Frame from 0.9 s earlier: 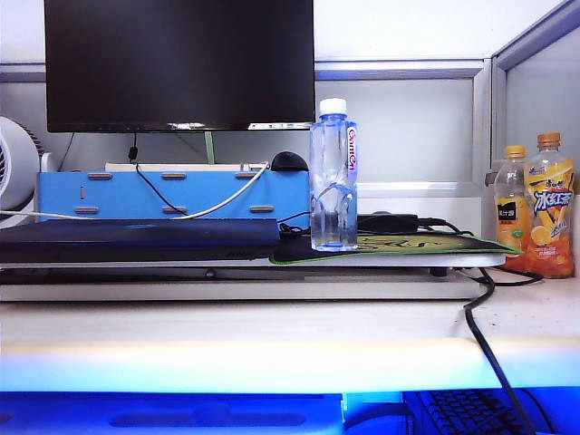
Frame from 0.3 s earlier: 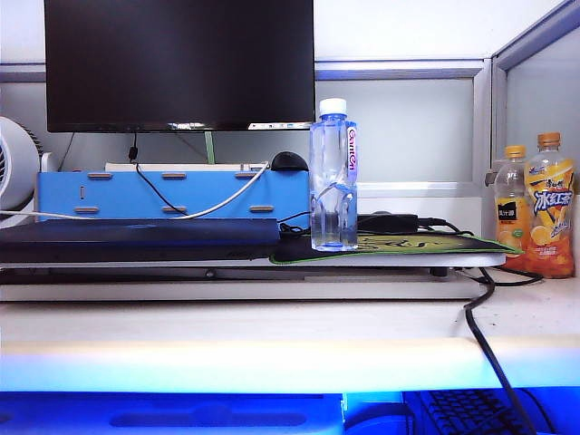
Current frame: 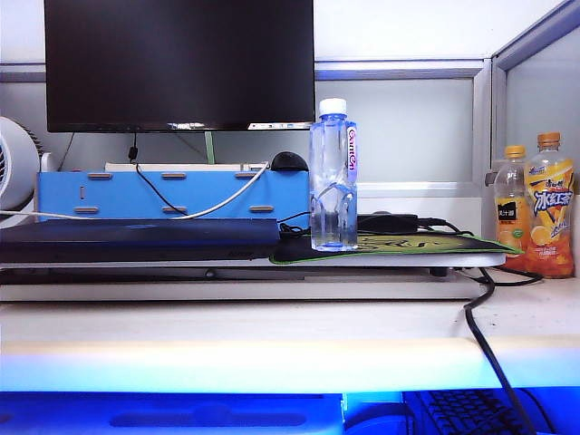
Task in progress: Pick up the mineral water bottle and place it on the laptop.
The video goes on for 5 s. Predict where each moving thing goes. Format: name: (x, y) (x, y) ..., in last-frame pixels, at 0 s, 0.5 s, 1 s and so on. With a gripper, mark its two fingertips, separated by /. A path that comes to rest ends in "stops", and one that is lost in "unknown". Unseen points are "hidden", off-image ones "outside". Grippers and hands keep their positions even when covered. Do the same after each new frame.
clear mineral water bottle: (333, 179) (333, 179) (333, 179) (333, 179) (333, 179) (332, 179) (330, 179) (327, 178) (325, 178) (251, 104) (190, 127)
robot's right gripper: outside outside (486, 47)/(488, 50) (416, 38)/(433, 58) (384, 153)/(445, 147) (338, 170)/(393, 166) (301, 169)/(351, 167) (285, 185)/(335, 182) (307, 184)/(329, 182) (236, 59)/(257, 62) (159, 128)/(182, 129)

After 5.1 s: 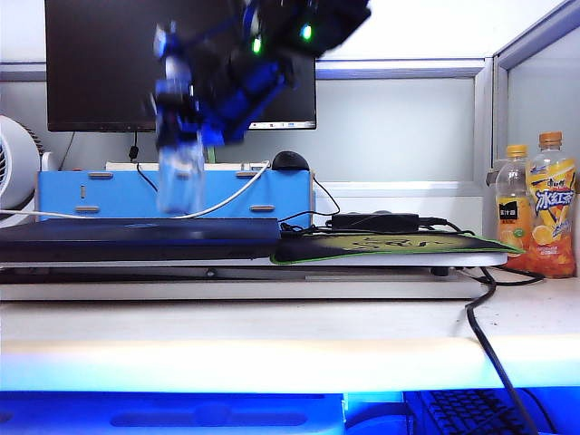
clear mineral water bottle: (180, 139) (184, 159) stops
robot's right gripper: (160, 147)/(182, 147) (144, 148)/(196, 147) (153, 19)/(209, 26) outside outside outside outside outside outside outside outside

